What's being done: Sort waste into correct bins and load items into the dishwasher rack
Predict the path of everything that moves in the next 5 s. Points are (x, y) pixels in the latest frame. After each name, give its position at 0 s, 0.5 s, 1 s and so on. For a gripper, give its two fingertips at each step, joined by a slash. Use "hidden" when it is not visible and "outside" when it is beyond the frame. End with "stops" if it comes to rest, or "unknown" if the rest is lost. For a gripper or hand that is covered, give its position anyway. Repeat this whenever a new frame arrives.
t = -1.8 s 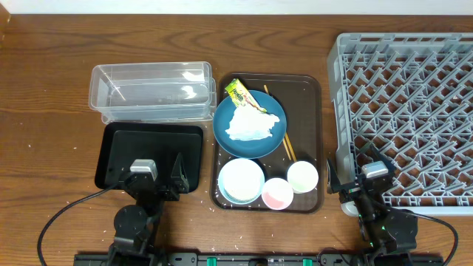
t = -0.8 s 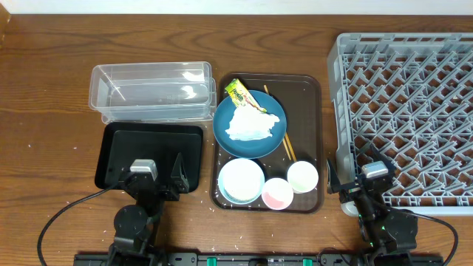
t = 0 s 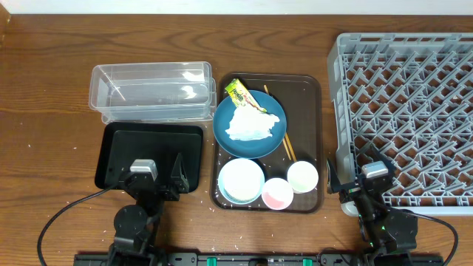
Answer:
pink cup: (277, 194) (277, 194) (277, 194) (277, 194) (277, 194) (277, 194) (277, 194) (277, 194) (264, 162) (248, 119) (251, 112)
left gripper: (123, 157)/(180, 153) (123, 157)/(180, 153) (123, 157)/(180, 153) (131, 152)/(188, 155) (148, 140)/(196, 151) (187, 130)/(210, 145) (247, 150)/(245, 173) (280, 177)/(270, 197) (262, 156)/(256, 168) (232, 117)/(231, 124) (233, 109)/(233, 116)
right gripper: (328, 160)/(372, 146) (328, 160)/(372, 146) (328, 160)/(372, 146) (322, 163)/(362, 147) (322, 160)/(362, 143) (325, 141)/(352, 130) (321, 127)/(323, 120) (321, 127)/(322, 120) (318, 128)/(317, 119) (303, 130)/(304, 112) (259, 134)/(274, 96)

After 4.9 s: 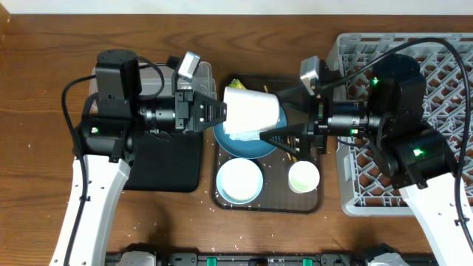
pink cup: (251, 111) (254, 111) (287, 91) (401, 147) (390, 160) (387, 166) stops
pale green cup: (304, 177) (304, 177) (304, 177) (304, 177) (304, 177) (304, 177) (304, 177) (293, 166) (270, 107) (270, 115) (275, 110)
left gripper: (234, 109)/(234, 115) (233, 110)/(233, 117) (238, 107)/(238, 112) (239, 107)/(239, 112) (239, 107)/(239, 112) (276, 142)/(272, 152) (306, 168)/(296, 186) (289, 159)/(284, 169) (256, 103)/(256, 108) (255, 110)/(253, 116) (253, 107)/(252, 114)
right gripper: (260, 135)/(275, 95) (262, 129)/(276, 97) (294, 112)/(309, 83) (400, 157)/(408, 138) (402, 155)/(394, 140) (387, 124)/(384, 109) (384, 127)/(379, 110) (377, 130)/(368, 112) (338, 138)/(324, 110) (278, 128)/(292, 100) (279, 129)/(297, 101)

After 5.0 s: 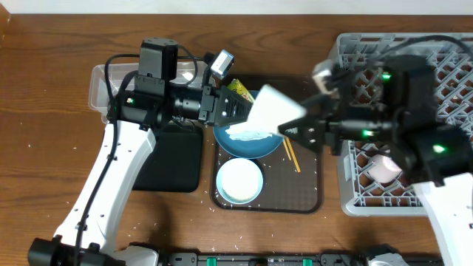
pale green cup: (275, 110) (423, 137) (444, 157) (435, 163) (430, 168) stops
light blue bowl: (239, 181) (239, 181) (239, 181) (239, 181) (239, 181) (239, 181) (241, 178) (224, 162) (198, 149) (178, 144) (178, 144)
white rice: (239, 180) (239, 180) (239, 180) (239, 180) (239, 180) (239, 180) hidden (214, 152) (195, 156) (168, 162) (164, 167)
dark blue plate: (250, 124) (250, 124) (250, 124) (250, 124) (250, 124) (250, 124) (251, 117) stops
wooden chopstick: (285, 134) (285, 134) (285, 134) (285, 134) (285, 134) (285, 134) (287, 134) (299, 130) stops
left gripper: (253, 107)/(252, 114) (261, 107)/(260, 112) (262, 107)/(262, 112) (254, 125)/(252, 133) (241, 154)/(236, 170) (259, 185)/(273, 193) (259, 186)/(272, 191) (242, 161)/(247, 168) (208, 140)/(207, 146) (179, 134)/(175, 138) (177, 134)/(174, 138)
right gripper: (279, 129)/(297, 101) (423, 152)/(420, 131) (458, 166)/(442, 143) (435, 157)/(418, 131) (395, 138)/(382, 113) stops

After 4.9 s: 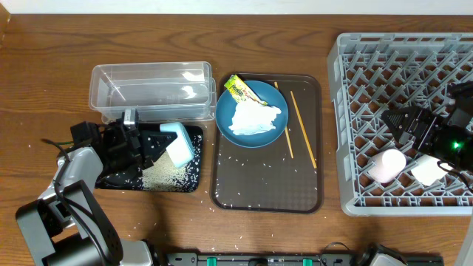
light blue bowl: (178, 144) (176, 143) (179, 144) (203, 145) (242, 168) (263, 182) (272, 188) (277, 181) stops
crumpled white napkin: (254, 118) (254, 118) (254, 118) (254, 118) (254, 118) (254, 118) (254, 118) (255, 118) (254, 111) (238, 83) (198, 73)
yellow snack wrapper: (245, 92) (245, 92) (245, 92) (245, 92) (245, 92) (245, 92) (245, 92) (245, 92) (246, 96) (252, 117) (253, 121)
left gripper: (177, 134)/(174, 138) (177, 133)/(173, 137) (179, 133)/(175, 137) (209, 137)/(206, 143) (257, 174)/(253, 183) (280, 192)/(275, 201) (290, 162)/(282, 174) (259, 107)/(254, 125) (252, 111)/(248, 124) (232, 83)/(228, 96) (199, 73)/(197, 89)

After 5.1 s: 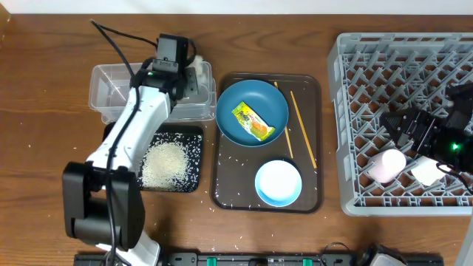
crumpled white napkin: (188, 72) (181, 90) stops
yellow snack wrapper: (253, 121) (253, 121) (241, 110) (229, 100) (203, 88) (185, 85) stops
left gripper: (192, 72)/(190, 89) (251, 100)/(247, 117) (240, 95)/(236, 109) (230, 91)/(226, 101) (205, 80)/(200, 93) (224, 94)/(219, 113) (262, 123)/(253, 143) (270, 133)/(260, 154) (267, 134)/(257, 155) (236, 138)/(238, 154) (185, 143)/(210, 151)
right gripper: (395, 140)/(380, 117) (395, 140)/(381, 116) (395, 140)/(381, 116) (395, 140)/(381, 116) (395, 140)/(381, 116) (395, 140)/(380, 116) (394, 141)/(379, 117) (395, 142)/(382, 119) (397, 144)/(388, 121) stops

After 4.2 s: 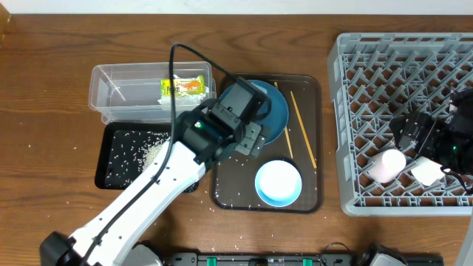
left gripper: (266, 134)/(256, 155) (216, 140)/(227, 153) (165, 145)/(198, 150) (115, 151)/(169, 148) stops
right gripper: (398, 145)/(390, 122) (398, 145)/(390, 122) (398, 145)/(391, 122) (398, 145)/(391, 122) (398, 145)/(391, 122) (396, 144)/(387, 121) (390, 141)/(378, 120) (340, 151)/(332, 132) (298, 163)/(295, 145) (292, 177)/(298, 172) (292, 184)/(300, 185)

